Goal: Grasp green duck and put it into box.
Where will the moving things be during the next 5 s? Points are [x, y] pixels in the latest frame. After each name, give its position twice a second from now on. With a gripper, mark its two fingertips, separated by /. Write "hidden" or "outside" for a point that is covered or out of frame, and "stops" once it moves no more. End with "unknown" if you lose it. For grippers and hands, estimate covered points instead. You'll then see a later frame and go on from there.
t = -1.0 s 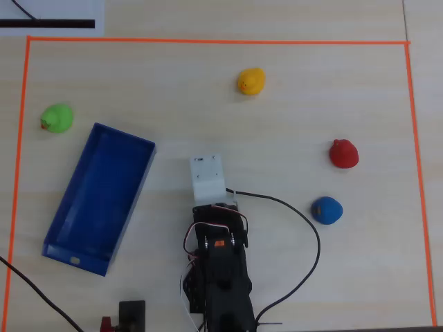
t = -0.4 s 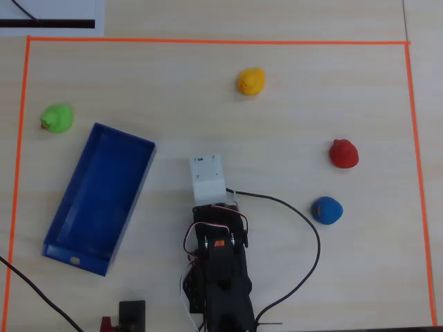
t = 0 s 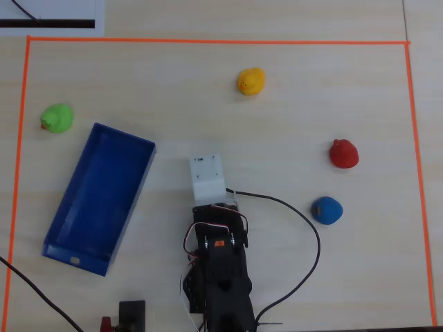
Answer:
gripper: [215, 208]/[215, 208] [215, 208]/[215, 208] [215, 208]/[215, 208] [215, 208]/[215, 208] [215, 208]/[215, 208] [225, 165]/[210, 162] [132, 118]/[105, 119] [86, 137]/[46, 148] [70, 117]/[29, 126] [67, 116]/[29, 125] [56, 110]/[20, 119]

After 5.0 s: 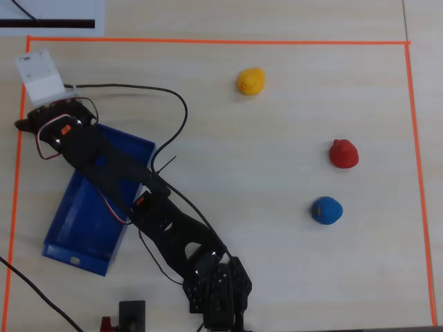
green duck: hidden [57, 118] [58, 118] hidden hidden hidden [106, 190] stops
gripper: [56, 110]/[20, 119] [58, 114]/[24, 122] [56, 112]/[49, 113] [92, 98]/[84, 98] [118, 166]/[112, 166] [105, 180]/[88, 181] [111, 110]/[105, 110] [176, 83]/[176, 83] [198, 151]/[198, 151] [207, 202]/[207, 202] [207, 206]/[207, 206]

